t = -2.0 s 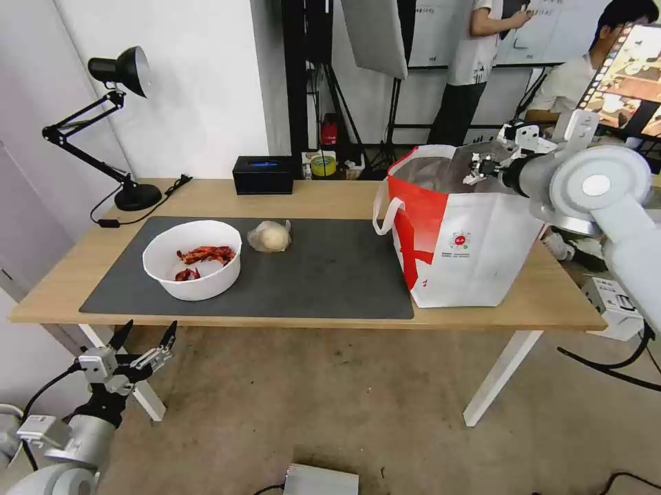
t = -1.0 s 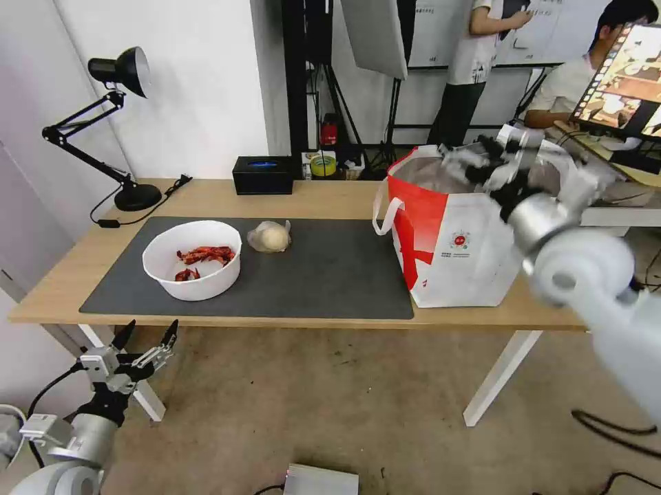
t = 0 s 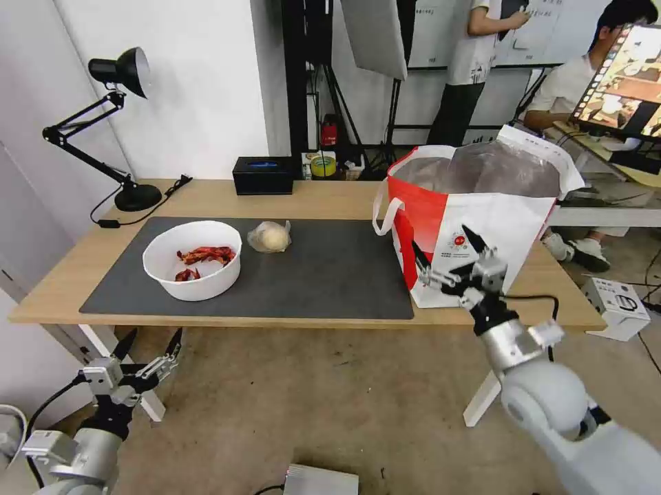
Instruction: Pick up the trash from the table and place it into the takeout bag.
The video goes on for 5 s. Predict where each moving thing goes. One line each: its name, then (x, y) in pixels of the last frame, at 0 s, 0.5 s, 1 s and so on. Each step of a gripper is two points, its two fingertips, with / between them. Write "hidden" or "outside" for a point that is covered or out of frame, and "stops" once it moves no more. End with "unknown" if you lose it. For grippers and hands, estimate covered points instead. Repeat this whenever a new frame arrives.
robot's left gripper: (134, 332)/(181, 331) (144, 331)/(192, 331) (155, 328)/(203, 329) (164, 329)/(212, 330) (167, 333)/(217, 334) (154, 335)/(205, 334) (138, 342)/(191, 340) (124, 348)/(179, 344) (121, 348)/(176, 344) stops
robot's right gripper: (464, 232)/(415, 248) (495, 272)/(444, 281) (477, 306)/(426, 315) (444, 327)/(396, 331) (453, 314)/(402, 317) (452, 311)/(402, 314) (420, 281)/(374, 290) (378, 237)/(337, 248) (341, 203)/(302, 213) (302, 193)/(265, 201) (294, 204)/(259, 213)

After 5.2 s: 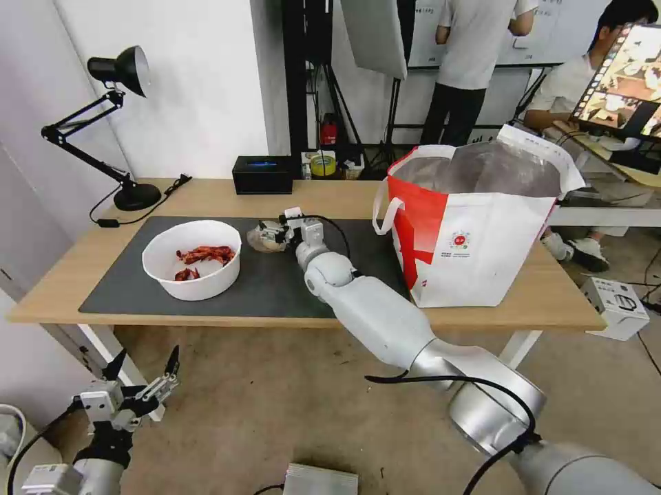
plastic-wrapped bun: (270, 236) (270, 236) (270, 236) (273, 232) (273, 230) (273, 227) (288, 226) (327, 228) (365, 231) (420, 214) (479, 192)
robot's left gripper: (123, 353)/(177, 348) (131, 355)/(185, 352) (138, 355)/(190, 352) (140, 356)/(192, 354) (143, 356)/(195, 354) (141, 354)/(193, 352) (133, 352)/(186, 349) (128, 353)/(182, 349) (126, 355)/(180, 352) (130, 354)/(183, 351) (144, 359)/(196, 358)
robot's right gripper: (295, 213)/(260, 222) (296, 225)/(263, 234) (300, 229)/(268, 238) (295, 234)/(273, 240) (287, 237)/(284, 238) (285, 242)/(284, 242) (288, 224)/(288, 224) (325, 225)/(325, 225) (378, 238)/(377, 238) (391, 251)/(390, 251) (476, 219)/(476, 219)

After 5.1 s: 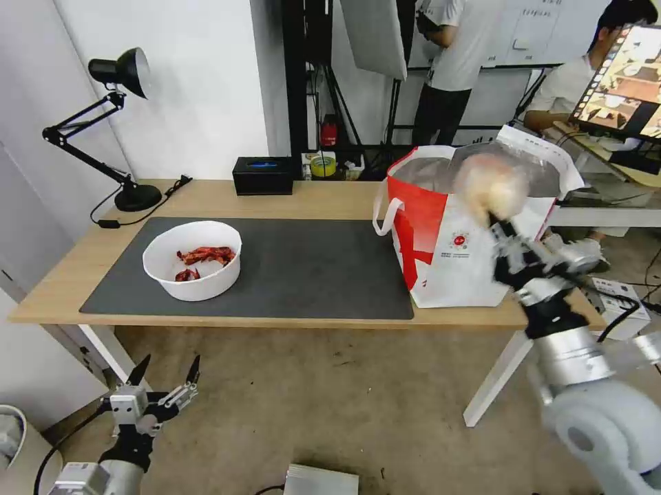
plastic-wrapped bun: (491, 188) (543, 122) (529, 117) (502, 139) (475, 160) hidden hidden hidden hidden hidden hidden
robot's left gripper: (147, 359)/(198, 358) (153, 354)/(204, 354) (152, 346)/(202, 345) (157, 344)/(206, 342) (152, 340)/(201, 339) (151, 337)/(201, 337) (150, 338)/(200, 337) (135, 344)/(187, 341) (130, 345)/(183, 342) (143, 345)/(194, 344) (156, 345)/(205, 345)
robot's right gripper: (490, 209)/(490, 209) (556, 129)/(556, 129) (529, 141)/(529, 141) (502, 156)/(502, 156) (491, 167)/(476, 164) (511, 168)/(470, 160) (513, 131)/(462, 129) (503, 142)/(445, 152) (514, 193)/(454, 203) (548, 252)/(485, 256) (525, 290)/(464, 291)

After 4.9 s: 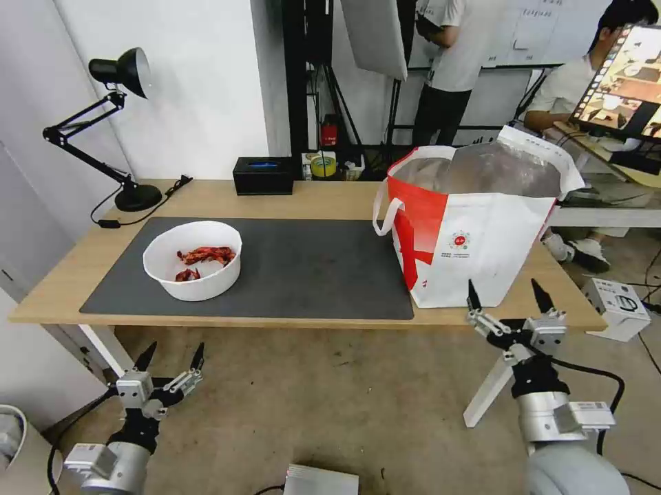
robot's left gripper: (153, 345)/(202, 345) (163, 345)/(211, 346) (162, 342)/(210, 344) (164, 340)/(211, 341) (162, 333)/(209, 335) (145, 288)/(191, 289) (131, 254)/(175, 254) (127, 237)/(169, 233) (134, 247)/(174, 243) (142, 253)/(180, 249) (157, 253)/(180, 250)
robot's right gripper: (532, 282)/(471, 283) (526, 309)/(465, 306) (496, 327)/(438, 325) (480, 319)/(423, 323) stops

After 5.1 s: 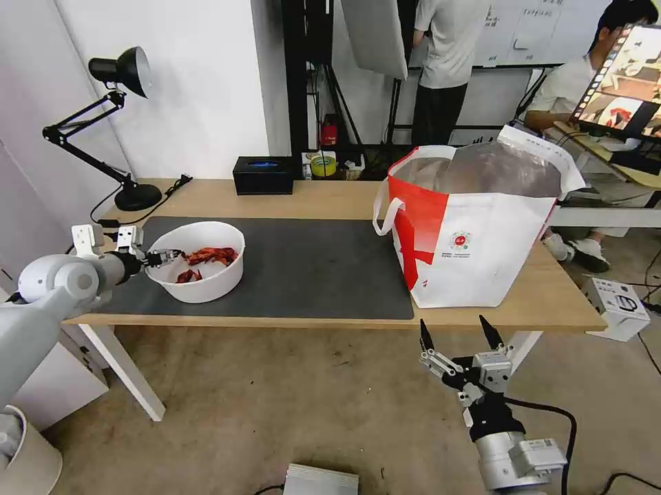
white bowl with crayfish shells: (195, 262) (206, 266) (220, 272) (266, 252) (312, 231) (376, 226) (444, 226) (492, 204) (541, 182) (544, 155) (518, 132)
robot's left gripper: (161, 252)/(179, 251) (175, 253)/(175, 253) (188, 252)/(188, 252) (211, 237)/(211, 237) (268, 204)/(269, 204) (340, 195)/(340, 195) (397, 185)/(397, 185) (450, 163)/(450, 163) (478, 149)/(479, 149) (488, 130)/(488, 130) (458, 117)/(459, 116)

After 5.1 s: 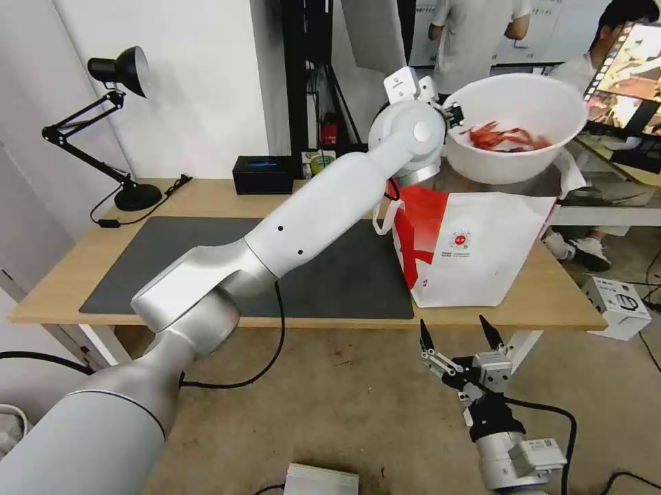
white bowl with crayfish shells: (513, 128) (492, 146) (480, 159) (488, 155) (482, 165) (479, 175) (476, 179) stops
robot's left gripper: (448, 118)/(449, 118) (422, 147)/(422, 147) (426, 143)/(426, 143) (430, 143)/(431, 143) (428, 152)/(428, 152) (416, 159)/(442, 151) (396, 167)/(441, 157) (396, 153)/(444, 147) (404, 118)/(457, 113) (344, 113)/(391, 122) (255, 151)/(301, 164)

